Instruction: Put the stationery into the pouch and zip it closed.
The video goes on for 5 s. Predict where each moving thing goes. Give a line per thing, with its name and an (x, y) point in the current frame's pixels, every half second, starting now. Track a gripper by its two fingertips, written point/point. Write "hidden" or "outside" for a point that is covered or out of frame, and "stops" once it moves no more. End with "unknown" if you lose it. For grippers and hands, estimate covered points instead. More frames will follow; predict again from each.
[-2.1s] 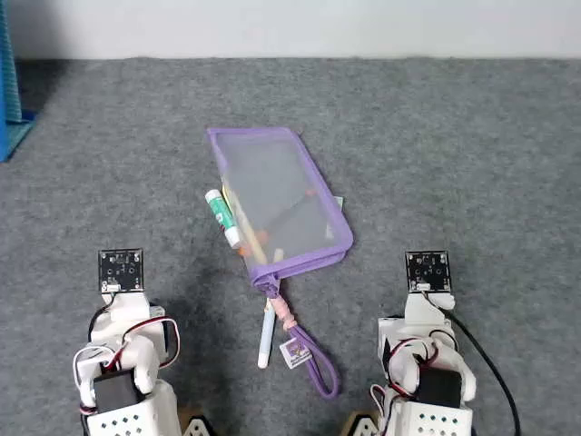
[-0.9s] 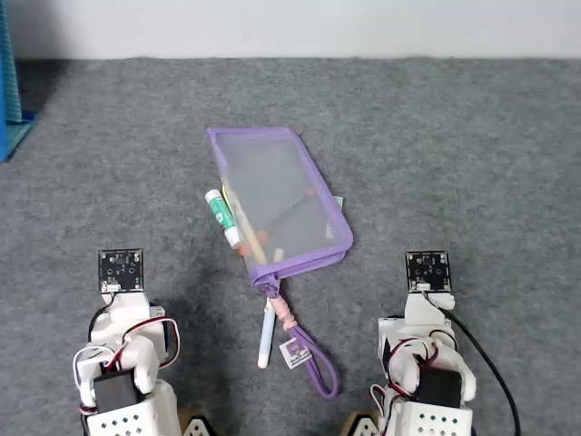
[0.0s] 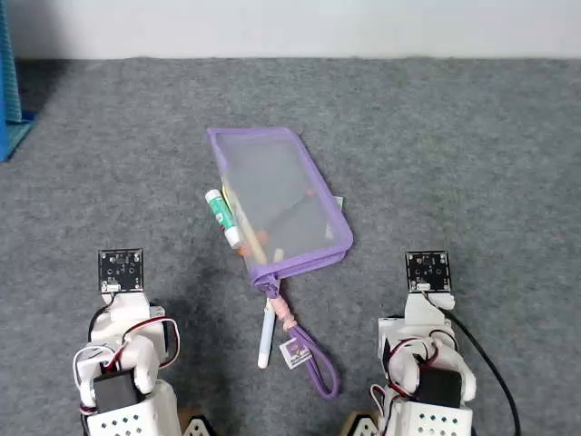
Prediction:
right gripper: (396, 325)/(404, 325) (381, 321)/(389, 320) (363, 278)/(372, 277) (336, 270)/(345, 267) (309, 291)/(322, 282) (280, 311)/(300, 297) (274, 316)/(298, 299) (274, 316)/(299, 300) (278, 320)/(298, 307) (281, 314)/(294, 305) (282, 303)/(294, 295)

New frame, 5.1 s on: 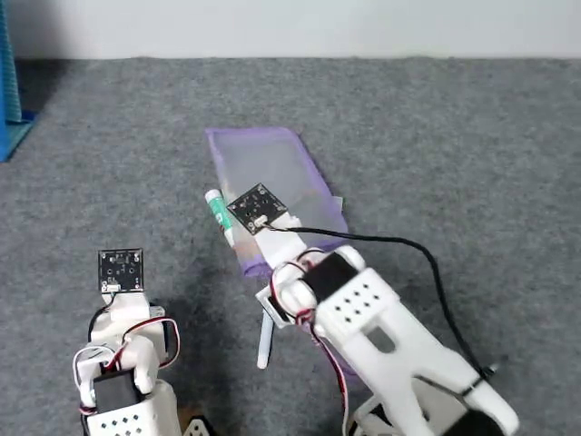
purple mesh zipper pouch: (275, 202) (279, 206) (280, 207) (280, 208) (280, 208) (278, 207) (282, 211) (295, 219) (301, 223) (308, 227) (303, 231)
left gripper: (145, 314)/(153, 312) (145, 314)/(153, 312) (146, 298)/(157, 296) (164, 271)/(198, 273) (202, 262)/(254, 274) (220, 254)/(263, 267) (224, 251)/(249, 258) (225, 254)/(235, 258) (223, 255)/(247, 263) (222, 256)/(259, 267) (220, 253)/(249, 265)
right gripper: (282, 301)/(294, 292) (283, 292)/(296, 284) (280, 287)/(296, 277) (279, 284)/(297, 273) (279, 284)/(297, 273) (278, 292)/(296, 281) (279, 302)/(297, 290) (287, 306)/(303, 294) (309, 304)/(327, 293) (330, 302)/(350, 293) (341, 301)/(362, 291)

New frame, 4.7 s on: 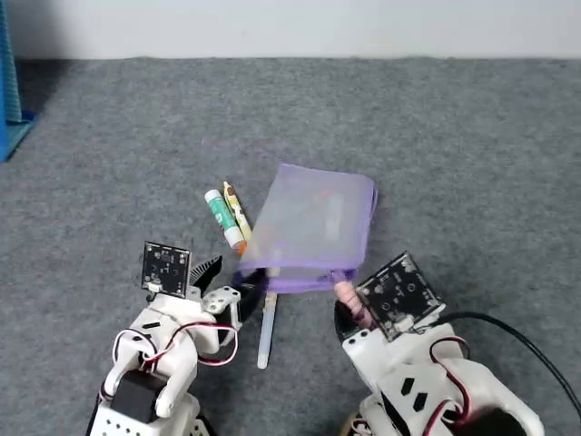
purple mesh zipper pouch: (310, 229) (298, 232) (272, 227) (214, 232) (171, 256) stops
small mint green eraser box: (333, 221) (333, 221) (333, 221) (333, 221) (333, 221) (333, 221) (333, 221) (334, 226) (340, 249) (314, 267) (254, 266)
left gripper: (221, 256)/(264, 269) (220, 250)/(239, 263) (194, 241)/(200, 252) (132, 247)/(141, 255) (97, 268)/(106, 272) stops
right gripper: (339, 302)/(360, 292) (343, 300)/(363, 291) (366, 292)/(392, 286) (397, 273)/(436, 272) (392, 253)/(432, 252) (358, 230)/(391, 229) (326, 216)/(353, 213) (325, 212)/(344, 210) (331, 231)/(348, 228) (298, 257)/(319, 245) (233, 264)/(255, 242)

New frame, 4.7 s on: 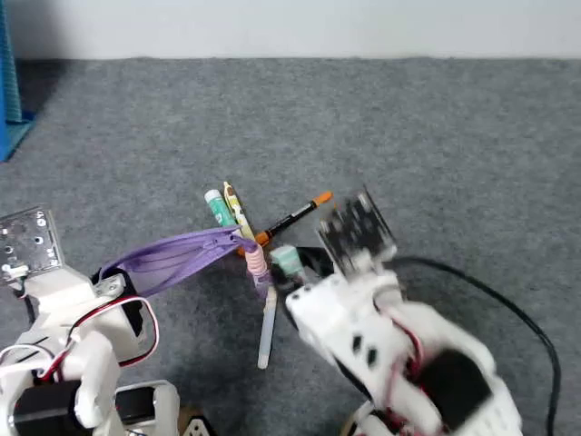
purple mesh zipper pouch: (171, 260) (171, 260) (171, 260) (170, 259) (169, 257) (167, 254) (145, 249) stops
small mint green eraser box: (293, 271) (227, 262) (172, 256) (160, 262) (148, 268) (143, 271) (125, 275) stops
pastel white and blue pen: (270, 309) (270, 309) (270, 309) (270, 309) (270, 309) (270, 309) (270, 309) (270, 309) (270, 309) (271, 309) (294, 336)
left gripper: (99, 269)/(108, 270) (99, 269)/(108, 270) (99, 269)/(108, 270) (99, 268)/(108, 269) (100, 268)/(109, 269) (100, 268)/(109, 269) (76, 274)/(85, 273) stops
right gripper: (273, 267)/(298, 248) (206, 262)/(227, 238) (158, 257)/(177, 228) (186, 251)/(211, 218) (215, 246)/(246, 208) (287, 234)/(324, 220) (292, 267)/(325, 261) (281, 271)/(310, 265) (274, 263)/(296, 259) (274, 261)/(286, 259) (283, 280)/(296, 277)

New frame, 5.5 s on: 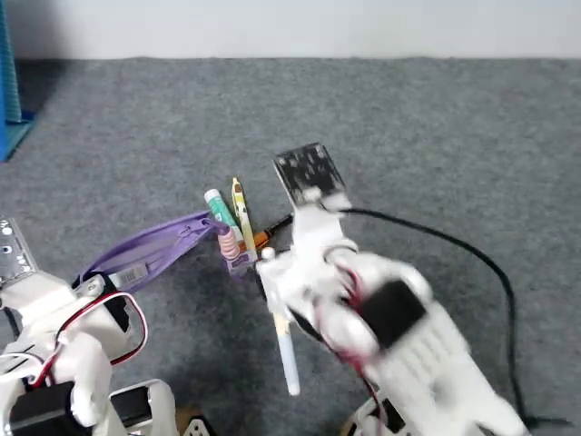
purple mesh zipper pouch: (148, 252) (148, 252) (148, 252) (148, 252) (125, 251) (109, 251) (109, 252) (109, 252) (112, 252) (127, 252) (142, 252)
pastel white and blue pen: (281, 322) (222, 283) (166, 247) (147, 259) hidden hidden hidden hidden hidden hidden (131, 272)
orange and black marker: (284, 223) (284, 223) (284, 223) (284, 223) (284, 223) (284, 223) (284, 223) (284, 223) (287, 222) (308, 223) (329, 223)
yellow pen: (246, 225) (246, 225) (246, 225) (246, 225) (246, 225) (246, 225) (246, 226) (247, 227) (248, 230) (259, 249) (270, 268)
left gripper: (79, 275)/(88, 273) (79, 275)/(88, 273) (79, 275)/(88, 273) (79, 275)/(88, 273) (56, 280)/(66, 276) (40, 283)/(51, 278) (40, 283)/(51, 279) (40, 284)/(51, 279) (44, 285)/(55, 281) (60, 280)/(70, 276) (76, 274)/(86, 272)
right gripper: (259, 264)/(277, 257) (203, 245)/(220, 227) (152, 233)/(167, 211) (161, 246)/(192, 205) (230, 239)/(272, 205) (278, 218)/(314, 210) (294, 201)/(323, 207) (298, 197)/(319, 207) (307, 196)/(317, 202) (324, 187)/(335, 193) (341, 178)/(352, 183)

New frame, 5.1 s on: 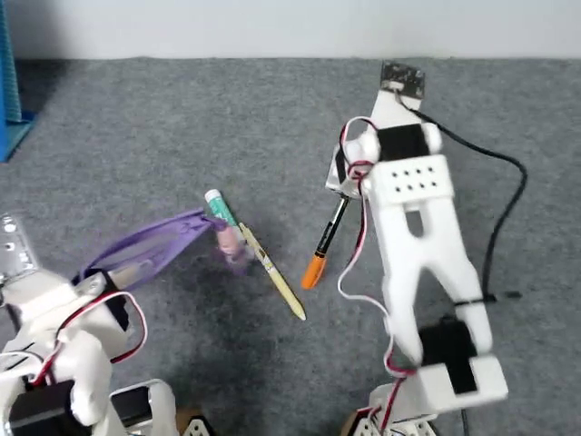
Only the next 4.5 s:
purple mesh zipper pouch: (145, 252) (151, 252) (156, 252) (161, 253) (161, 254) (151, 253) (133, 251) (115, 254) stops
small mint green eraser box: (123, 277) (129, 276) (134, 276) (138, 275) (138, 275) (128, 278) (114, 281) hidden hidden hidden
pastel white and blue pen: (131, 272) (138, 272) (144, 271) (150, 271) (150, 271) (138, 272) (123, 274) hidden hidden hidden
orange and black marker: (333, 223) (297, 235) (261, 246) (219, 244) (187, 231) (157, 256) (117, 282) (96, 286) stops
left gripper: (79, 273)/(89, 271) (85, 271)/(95, 269) (91, 270)/(101, 268) (96, 268)/(106, 267) (96, 269)/(106, 268) (84, 275)/(94, 272) (63, 284)/(74, 278) (47, 290)/(57, 285) stops
right gripper: (344, 176)/(356, 181) (307, 196)/(325, 193) (269, 216)/(294, 205) (224, 222)/(253, 204) (185, 216)/(206, 200) (221, 243)/(244, 226) (272, 265)/(301, 246) (256, 263)/(282, 246) (254, 256)/(274, 242) (255, 243)/(266, 235)

